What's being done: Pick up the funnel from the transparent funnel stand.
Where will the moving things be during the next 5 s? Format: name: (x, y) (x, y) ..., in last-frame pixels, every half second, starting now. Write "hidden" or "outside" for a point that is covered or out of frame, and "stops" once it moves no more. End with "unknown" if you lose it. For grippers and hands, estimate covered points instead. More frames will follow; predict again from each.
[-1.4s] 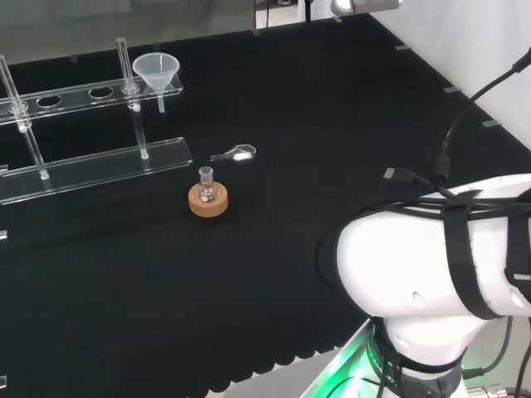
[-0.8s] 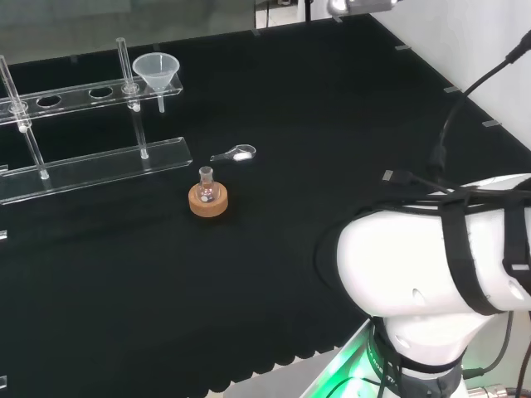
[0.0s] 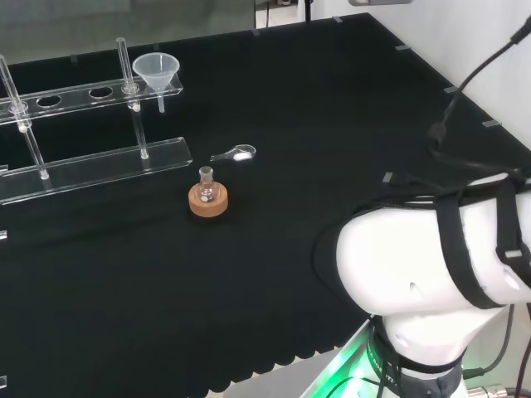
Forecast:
robot's hand: outside outside outside (193, 5) (183, 26) (173, 37) (160, 46) (154, 50) (151, 58) (146, 61) (143, 63)

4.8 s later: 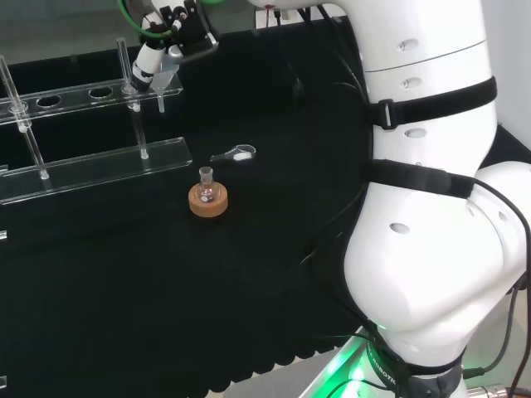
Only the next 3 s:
translucent plastic funnel: (157, 75) (157, 75) (157, 75) (158, 78) (158, 60) (157, 36) (157, 22)
robot's hand: (144, 62) (148, 65) (143, 67) (146, 74) (149, 71) (145, 32) (157, 22)

